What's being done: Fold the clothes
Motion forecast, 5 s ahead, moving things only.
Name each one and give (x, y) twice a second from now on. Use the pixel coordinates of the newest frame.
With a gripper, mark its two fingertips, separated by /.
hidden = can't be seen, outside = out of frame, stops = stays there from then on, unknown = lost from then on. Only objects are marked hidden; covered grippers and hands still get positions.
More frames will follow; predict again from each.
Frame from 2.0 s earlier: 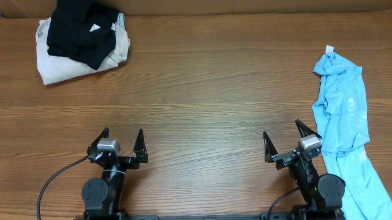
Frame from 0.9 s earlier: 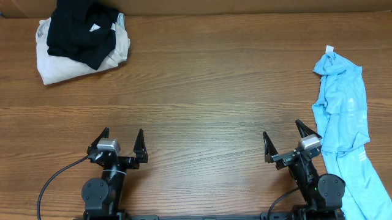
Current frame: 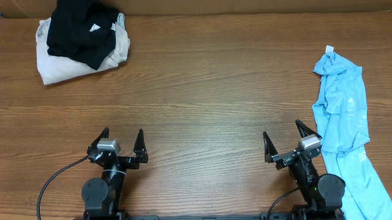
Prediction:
light blue T-shirt: (349, 141) (349, 141) (349, 141) (349, 141) (349, 141) (349, 141) (349, 141) (349, 141) (348, 140) (347, 140) (343, 135)
robot's left gripper: (109, 129)/(141, 130) (109, 129)/(141, 130) (109, 129)/(141, 130) (109, 123)/(142, 128) (98, 99)/(136, 104) (97, 65)/(134, 69) (118, 67)/(149, 70) (121, 64)/(151, 68) (122, 64)/(151, 68) (120, 57)/(150, 61) (100, 49)/(134, 50)
robot's right gripper: (265, 133)/(296, 121) (265, 133)/(296, 121) (269, 129)/(302, 119) (276, 127)/(311, 115) (302, 105)/(346, 96) (285, 65)/(321, 62) (327, 77)/(352, 97) (321, 92)/(339, 109) (326, 98)/(333, 104) (326, 102)/(326, 102) (331, 66)/(331, 66)

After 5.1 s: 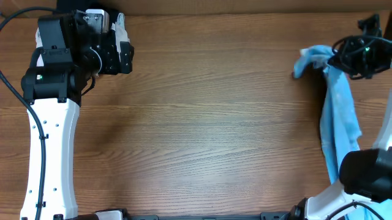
light blue T-shirt: (342, 133) (271, 124) (242, 123) (228, 123) (228, 123) (228, 123) (228, 123) (228, 123) (228, 123) (226, 117) (214, 103)
robot's left gripper: (98, 50)/(133, 51) (67, 54)/(103, 50) (70, 50)/(105, 49) (185, 53)/(209, 71) (253, 94)/(266, 119) (239, 96)/(253, 119) (235, 105)/(249, 119) (238, 112)/(251, 125) (243, 117)/(245, 119) (238, 69)/(238, 69) (205, 27)/(205, 27)
robot's right gripper: (326, 62)/(326, 62) (224, 80)/(226, 80) (226, 85)/(241, 85) (299, 65)/(316, 73) (338, 67)/(357, 80) (333, 72)/(352, 84) (333, 73)/(351, 85) (332, 73)/(351, 85) (332, 73)/(351, 85) (331, 76)/(350, 88) (301, 83)/(320, 92)

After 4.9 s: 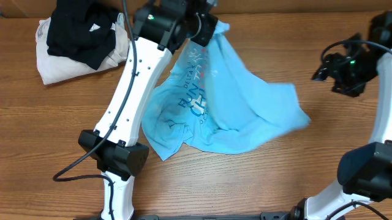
light blue T-shirt: (216, 104) (207, 100) (206, 100) (206, 100) (205, 100) (232, 98) (245, 89) (232, 89) (207, 99) (236, 55) (236, 11)
robot's left gripper: (206, 25)/(206, 26) (205, 28)/(206, 28) (204, 30)/(205, 31) (204, 31)/(205, 31) (200, 32)/(202, 33) (187, 21)/(187, 21) (165, 15)/(165, 15) outside outside outside outside
robot's right gripper: (310, 80)/(329, 90) (268, 93)/(284, 98) (256, 102)/(269, 106) (259, 101)/(264, 102) (267, 96)/(267, 96) (358, 45)/(358, 45) (380, 50)/(380, 50) outside outside outside outside

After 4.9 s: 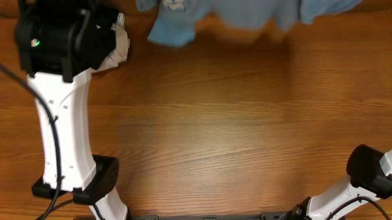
light blue T-shirt: (239, 5) (224, 34) (230, 52) (232, 82) (231, 88) (227, 87) stops
robot's left gripper: outside (137, 35)/(137, 36) (152, 67)/(153, 67) (146, 117)/(147, 117) (153, 112)/(153, 112) (156, 91)/(156, 91) (160, 79)/(164, 79) (134, 80)/(165, 81) (155, 119)/(158, 119) (156, 117)/(157, 117) (153, 109)/(153, 109)
robot's right gripper: outside (350, 44)/(350, 44) (358, 66)/(358, 66) (345, 129)/(345, 129) (340, 141)/(340, 141) (331, 114)/(331, 114) (315, 105)/(316, 105) (305, 105)/(322, 120) (299, 119)/(313, 132) (292, 114)/(307, 125) (298, 119)/(298, 119)

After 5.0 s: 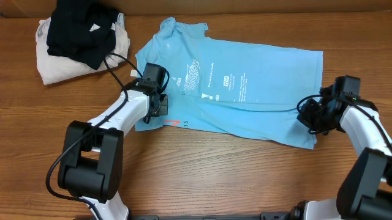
light blue T-shirt: (225, 86) (225, 86) (225, 91) (221, 108) (218, 112) (217, 112) (217, 112) (217, 112) (217, 112) (217, 112) (214, 107)
robot's left gripper: (153, 109)/(153, 109) (144, 122)/(144, 122) (144, 123)/(144, 123) (136, 156)/(136, 156) (124, 142)/(139, 139) (134, 41)/(158, 43) (165, 24)/(187, 31) (179, 36)/(199, 45) (191, 39)/(209, 48) (192, 45)/(195, 47) (186, 25)/(186, 25)
robot's right gripper: (298, 119)/(298, 119) (295, 134)/(295, 134) (292, 138)/(294, 140) (287, 168)/(287, 168) (294, 163)/(295, 165) (310, 88)/(331, 105) (309, 77)/(331, 90) (311, 78)/(333, 91) (312, 77)/(334, 90) (313, 75)/(334, 87) (317, 65)/(336, 76)

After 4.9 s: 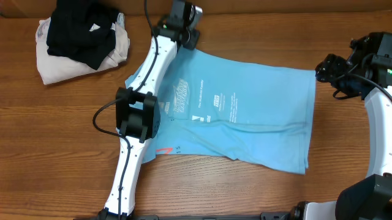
light blue T-shirt: (215, 108) (212, 103) (212, 103) (213, 102) (213, 102) (213, 102) (213, 102) (213, 102) (213, 104) (212, 112) (213, 120)
robot's left gripper: (187, 32)/(187, 32) (189, 32)/(189, 32) (189, 38)/(190, 39) (185, 43)/(186, 43) (185, 44)/(185, 44) (185, 44)/(185, 44) (184, 46)/(184, 46) (181, 48)/(181, 48) (172, 51)/(172, 51) (173, 67)/(173, 67) (160, 101)/(163, 102)
robot's right gripper: (317, 68)/(336, 78) (300, 57)/(315, 64) (288, 57)/(302, 63) (298, 57)/(303, 60) (293, 52)/(309, 58) (296, 48)/(313, 54) (297, 54)/(310, 58) (303, 60)/(303, 60) (305, 66)/(305, 66) (312, 89)/(312, 89) (304, 113)/(304, 113)

